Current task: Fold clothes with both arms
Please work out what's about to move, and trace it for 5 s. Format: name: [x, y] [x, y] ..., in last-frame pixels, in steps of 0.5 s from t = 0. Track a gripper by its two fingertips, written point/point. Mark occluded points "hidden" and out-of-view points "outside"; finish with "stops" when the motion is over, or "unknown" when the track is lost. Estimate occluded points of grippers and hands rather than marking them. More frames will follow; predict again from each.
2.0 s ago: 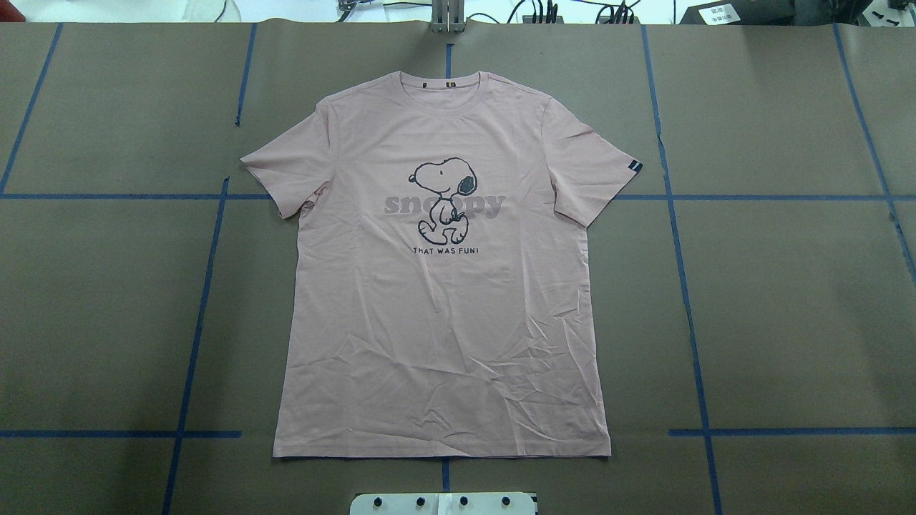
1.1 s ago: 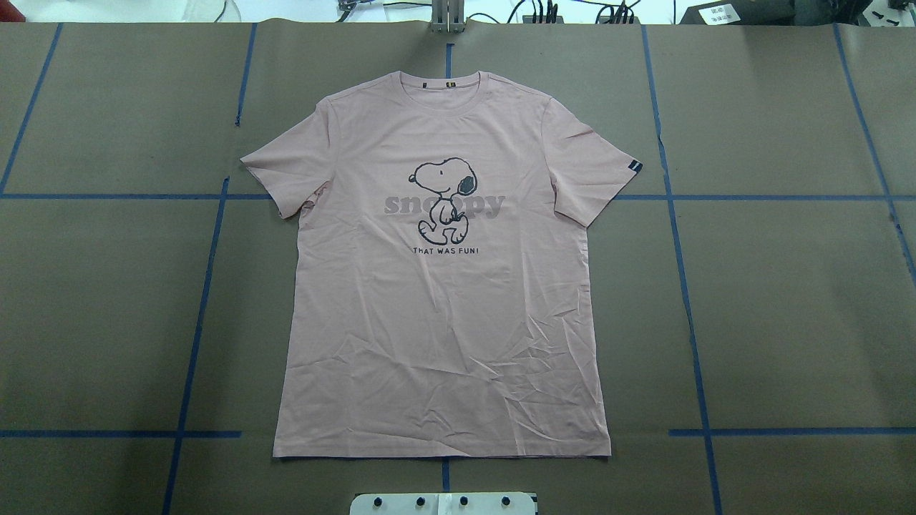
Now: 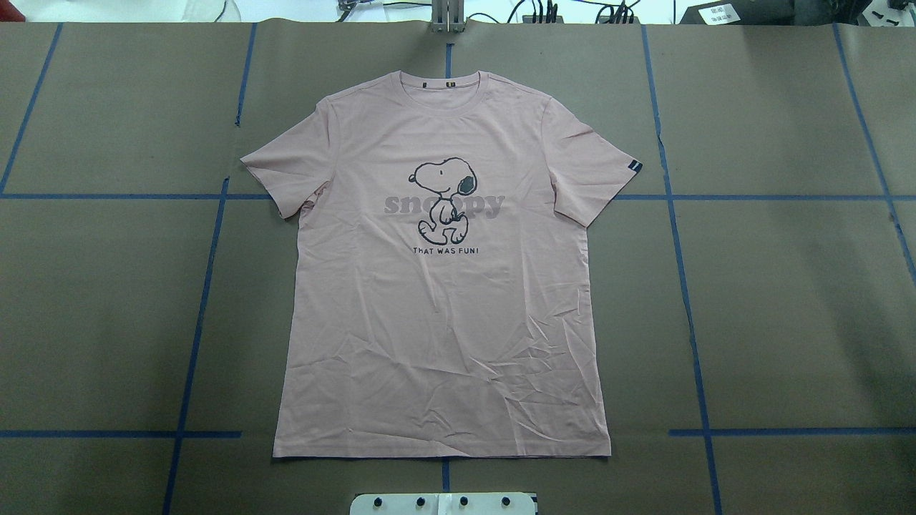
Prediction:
robot's left gripper: outside outside outside outside outside outside outside outside outside outside outside/[17, 76]
robot's right gripper: outside [849, 97]/[904, 93] [712, 109]/[760, 111] [636, 140]/[670, 142] [622, 154]/[650, 156] [621, 159]/[647, 160] [622, 162]/[644, 163] [622, 154]/[623, 154] [566, 137]/[568, 137] [523, 139]/[524, 140] [494, 123]/[535, 128]

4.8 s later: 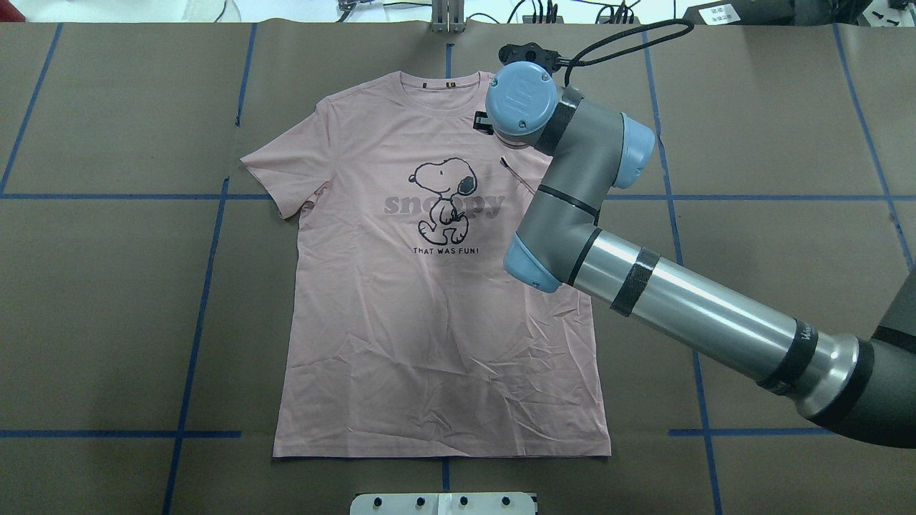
robot's left gripper: outside [23, 65]/[69, 90] [137, 102]/[182, 111] [212, 128]/[248, 130] [235, 148]/[262, 148] [240, 154]/[262, 154] [256, 155]/[258, 155] [279, 143]/[279, 143] [334, 135]/[335, 135] [364, 142]/[368, 142] [343, 155]/[382, 157]
robot's right gripper: [505, 134]/[527, 137] [518, 93]/[569, 95] [669, 41]/[721, 37] [739, 46]/[788, 39] [742, 47]/[791, 41] [742, 47]/[791, 41] [743, 48]/[792, 42] [743, 49]/[793, 43] [743, 50]/[793, 44] [741, 52]/[790, 45] [704, 95]/[753, 90]

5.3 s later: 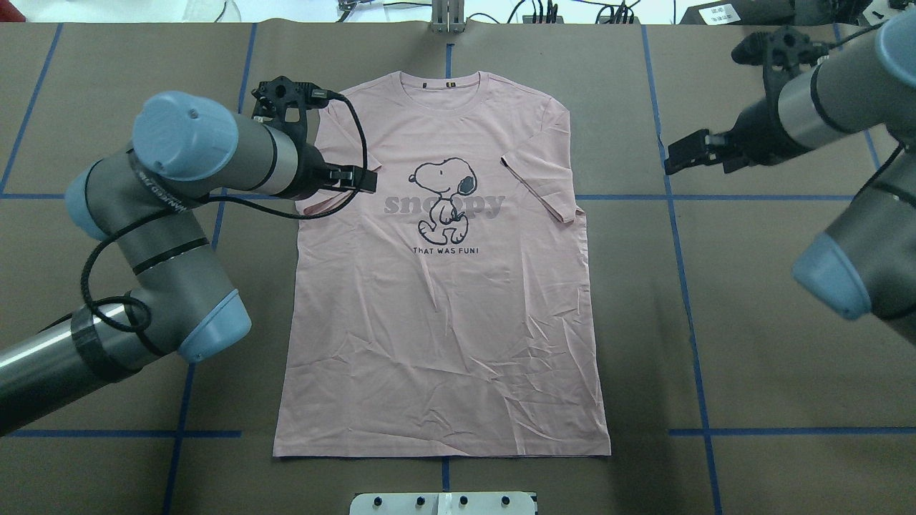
robot's left gripper: [321, 182]/[372, 186] [305, 283]/[357, 287] [266, 398]/[318, 399] [268, 449]/[304, 448] [274, 452]/[298, 451] [281, 451]/[289, 450] [279, 451]/[289, 450] [284, 450]/[284, 450] stops
robot's right gripper: [668, 169]/[721, 167] [638, 323]/[698, 327] [625, 397]/[684, 404] [625, 411]/[684, 418] [624, 413]/[684, 419] [624, 413]/[684, 419] [624, 413]/[683, 419] [621, 416]/[678, 423] [597, 427]/[632, 434] [593, 437]/[621, 442] [594, 438]/[621, 444]

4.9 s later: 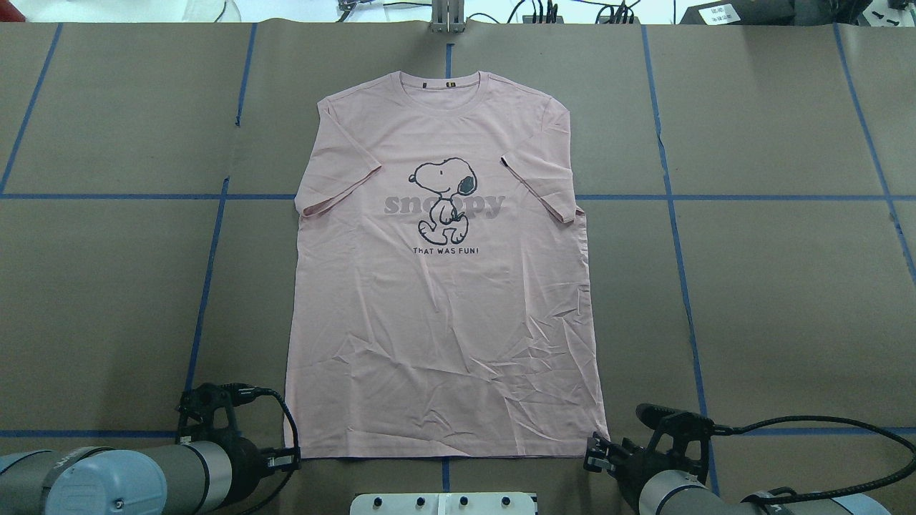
pink Snoopy T-shirt: [442, 272] [442, 272] [442, 272] [442, 272] [440, 288] [428, 350] [424, 318] [420, 287] [418, 261] stops
robot's left gripper: [290, 454]/[291, 454] [290, 454]/[291, 453] [290, 454]/[290, 453] [290, 453]/[291, 453] [279, 470]/[280, 470] [219, 507]/[220, 507] [247, 379]/[248, 379] [248, 256]/[249, 256] [249, 188]/[250, 188] [263, 179]/[264, 179] [268, 192]/[268, 192]
robot's right gripper: [594, 438]/[621, 444] [595, 443]/[618, 447] [598, 447]/[615, 450] [601, 449]/[601, 449] [606, 443]/[606, 444] [666, 451]/[667, 451] [617, 346]/[617, 346] [568, 202]/[569, 202] [547, 155]/[547, 155] [537, 155]/[537, 155] [546, 166]/[547, 166]

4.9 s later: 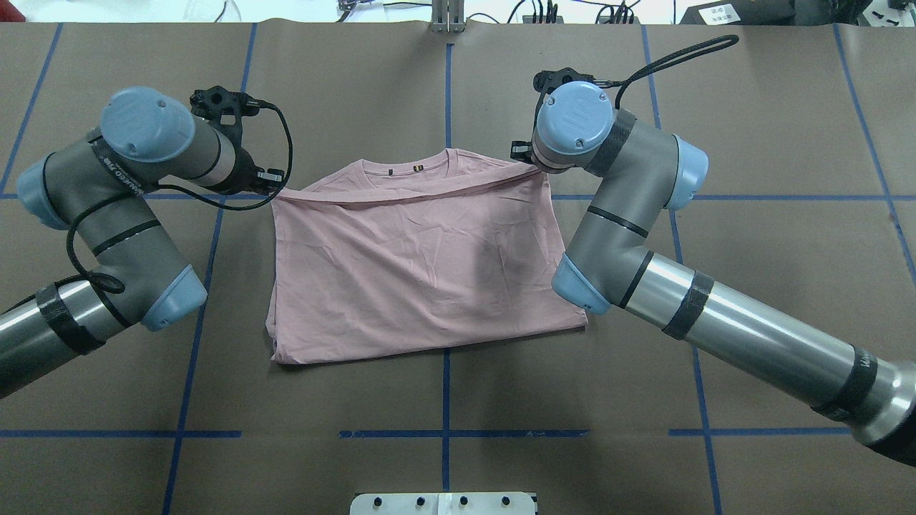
pink Snoopy T-shirt: [421, 259] [421, 259] [421, 259] [421, 259] [421, 259] [421, 259] [421, 259] [421, 258] [396, 240] [356, 212] [317, 183]
robot's left gripper: [267, 190]/[267, 190] [267, 193]/[267, 193] [261, 189]/[278, 190] [240, 212]/[291, 217] [249, 307]/[299, 305] [265, 347]/[298, 344] [274, 354]/[291, 352] [280, 354]/[281, 354] [256, 308]/[257, 308] [213, 179]/[214, 179] [200, 84]/[201, 84]
robot's right gripper: [545, 164]/[545, 164] [550, 170]/[550, 170] [542, 172]/[549, 172] [539, 166]/[585, 163] [551, 168]/[603, 163] stops

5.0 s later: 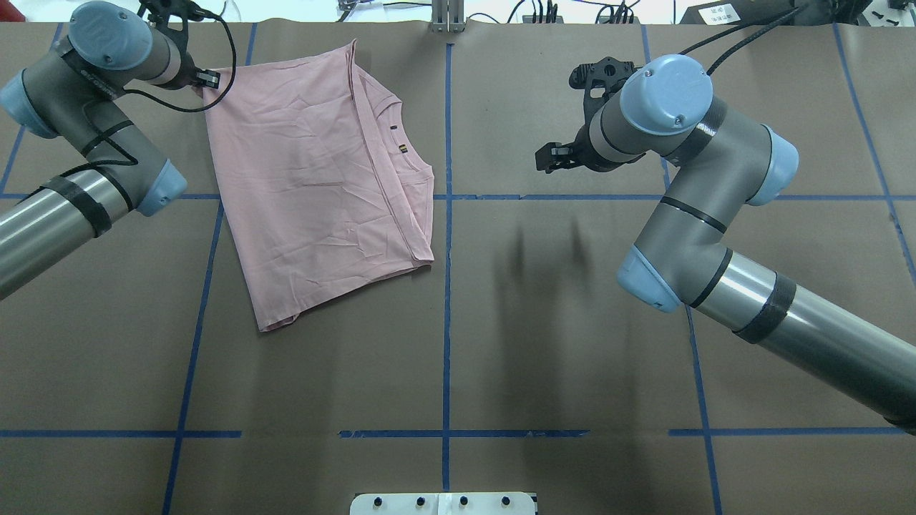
pink Snoopy T-shirt: [313, 180] [310, 179] [309, 179] [309, 179] [309, 179] [309, 179] [309, 179] [309, 179] [349, 202] [424, 252] [433, 261]
robot's left gripper: [199, 82]/[200, 82] [181, 68]/[205, 76] [163, 64]/[210, 79] [162, 65]/[210, 79] [162, 65]/[210, 80] [161, 65]/[209, 80] [160, 66]/[208, 81] [160, 66]/[208, 81] [162, 64]/[210, 78] stops
robot's right gripper: [548, 168]/[599, 164] [510, 154]/[559, 159] [427, 152]/[462, 161] [415, 170]/[446, 175] [411, 187]/[438, 190] [413, 195]/[434, 197] [422, 198]/[425, 198] [420, 198]/[421, 198] [462, 222]/[462, 222] [528, 301]/[528, 301] [539, 321]/[540, 321]

